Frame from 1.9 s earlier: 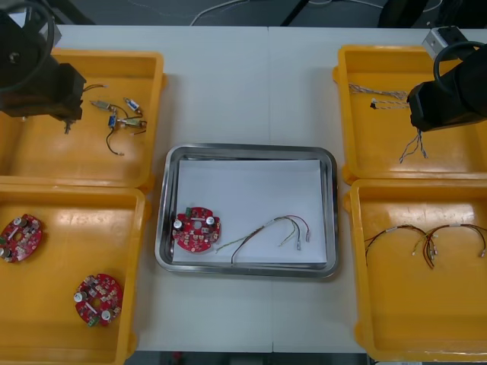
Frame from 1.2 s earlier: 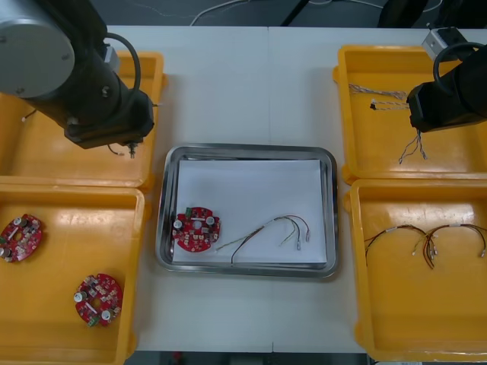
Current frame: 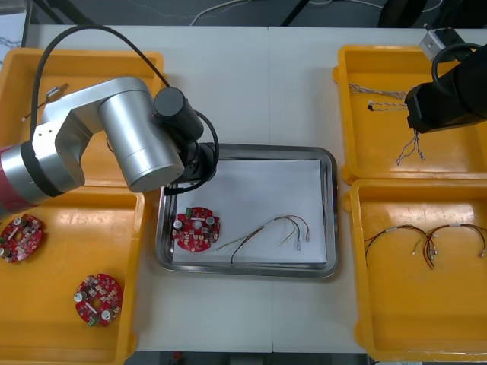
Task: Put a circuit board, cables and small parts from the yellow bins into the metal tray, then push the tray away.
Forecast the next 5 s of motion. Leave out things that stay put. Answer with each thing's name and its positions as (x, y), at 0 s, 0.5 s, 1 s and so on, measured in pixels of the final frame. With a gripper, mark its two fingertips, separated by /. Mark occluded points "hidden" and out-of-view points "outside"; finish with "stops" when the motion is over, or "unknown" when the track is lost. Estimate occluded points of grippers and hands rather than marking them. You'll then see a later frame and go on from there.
grey twisted cable: (409, 119) (407, 120) (406, 121) (404, 119) (381, 135) (341, 152) (301, 170) (292, 175) (284, 181) stops
robot's left gripper: (198, 172)/(190, 173) (199, 182)/(191, 182) (204, 179)/(185, 181) (209, 178)/(185, 179) (189, 152)/(162, 158) (134, 128)/(104, 130) (98, 108)/(69, 108) (92, 115)/(65, 114) (92, 115)/(65, 114) (92, 109)/(65, 109) (108, 110)/(84, 111)
robot's right gripper: (411, 124)/(411, 124) (410, 125)/(410, 124) (408, 125)/(408, 125) (406, 124)/(406, 124) (383, 134)/(384, 134) (342, 155)/(342, 154) (300, 169)/(300, 169) (286, 187)/(286, 185) (283, 195)/(287, 173) (284, 202)/(287, 179) (303, 191)/(317, 171)

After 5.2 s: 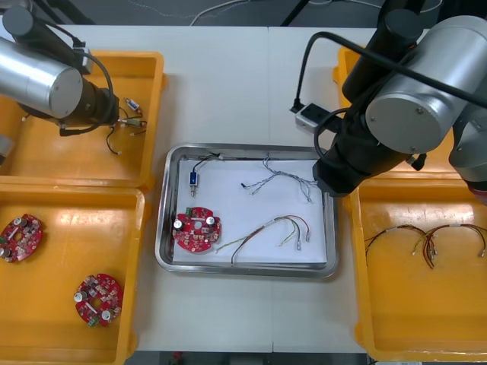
small blue solenoid with black wire: (113, 125) (113, 125) (112, 125) (108, 124) (106, 124) (105, 126) (129, 133) (171, 153) (195, 173) (206, 184) hidden
robot's left gripper: (113, 116)/(90, 117) (124, 127)/(101, 128) (117, 126)/(103, 126) (111, 127)/(105, 127) (109, 126)/(103, 126) (111, 131)/(103, 131) (137, 135)/(130, 136) (176, 153)/(168, 154) (199, 175)/(192, 175) (210, 182)/(204, 182) (211, 184)/(205, 184)
robot's right gripper: (321, 188)/(339, 170) (364, 160)/(390, 152) (414, 160)/(443, 159) (451, 175)/(480, 178) (456, 195)/(485, 197) (456, 199)/(484, 198) stops

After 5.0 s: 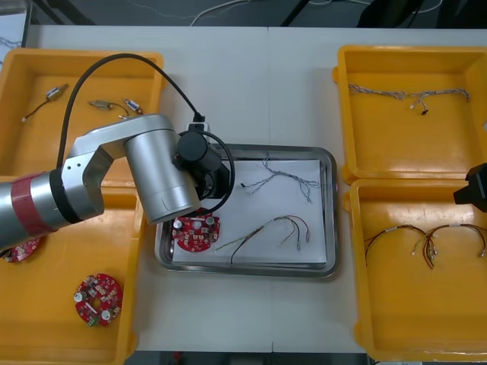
robot's left gripper: (211, 184)/(205, 184) (222, 184)/(199, 185) (217, 184)/(193, 186) (191, 166)/(164, 171) (127, 139)/(96, 141) (64, 153)/(32, 157) (39, 175)/(8, 179) (30, 173)/outside (34, 178)/(4, 180) (30, 173)/outside (31, 173)/(0, 174)
robot's right gripper: (456, 200)/(484, 199) (456, 200)/(484, 199) (451, 202)/(478, 200) (427, 204)/(452, 198) (374, 223)/(395, 208) (319, 236)/(336, 215) (280, 250)/(291, 226) (263, 273)/(266, 246) (250, 283)/(250, 256) (245, 282)/(246, 256) (247, 286)/(249, 261)

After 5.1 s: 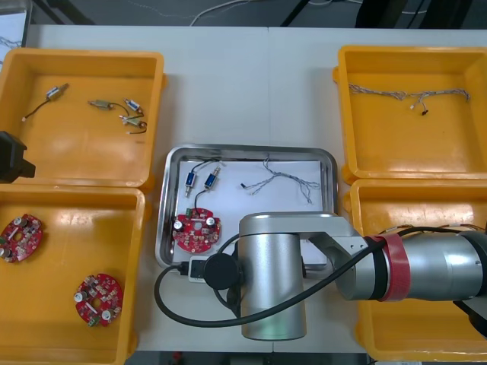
small blue solenoid with black wire: (193, 176) (191, 172) (194, 144) (203, 112) (204, 91) (195, 72) (194, 60) (193, 56) stops
small blue solenoid with black wire: (208, 182) (207, 178) (210, 149) (218, 117) (219, 96) (210, 77) (208, 64) (208, 59) stops
grey twisted cable: (281, 180) (279, 176) (280, 147) (286, 115) (285, 93) (274, 72) (271, 60) (270, 56) stops
metal tray lined with white paper: (247, 211) (244, 206) (249, 173) (256, 137) (255, 115) (246, 93) (244, 79) (244, 75) stops
round red circuit board: (196, 230) (194, 225) (198, 193) (207, 158) (209, 135) (201, 115) (200, 101) (199, 96) stops
multicoloured wire harness: hidden hidden (269, 190) (275, 161) (275, 138) (266, 116) (263, 101) (263, 96) (263, 96) hidden (263, 96)
robot's right gripper: (247, 279)/(248, 267) (244, 270)/(245, 263) (249, 235)/(250, 228) (257, 191)/(257, 186) (257, 168)/(258, 163) (246, 143)/(246, 137) (246, 127)/(246, 122) (245, 128)/(245, 111) (249, 138)/(249, 116) (264, 142)/(270, 116) (311, 148)/(323, 124)

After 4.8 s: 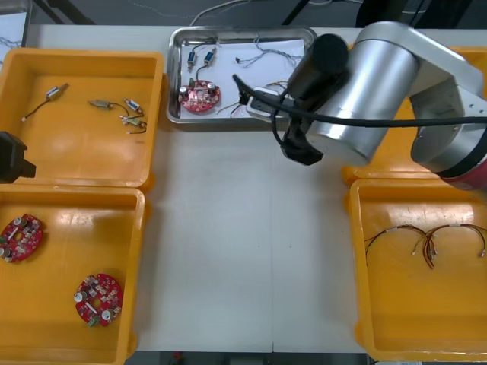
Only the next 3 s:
robot's right gripper: (292, 146)/(302, 122) (341, 157)/(360, 137) (409, 174)/(435, 162) (459, 192)/outside (476, 200)/outside stops

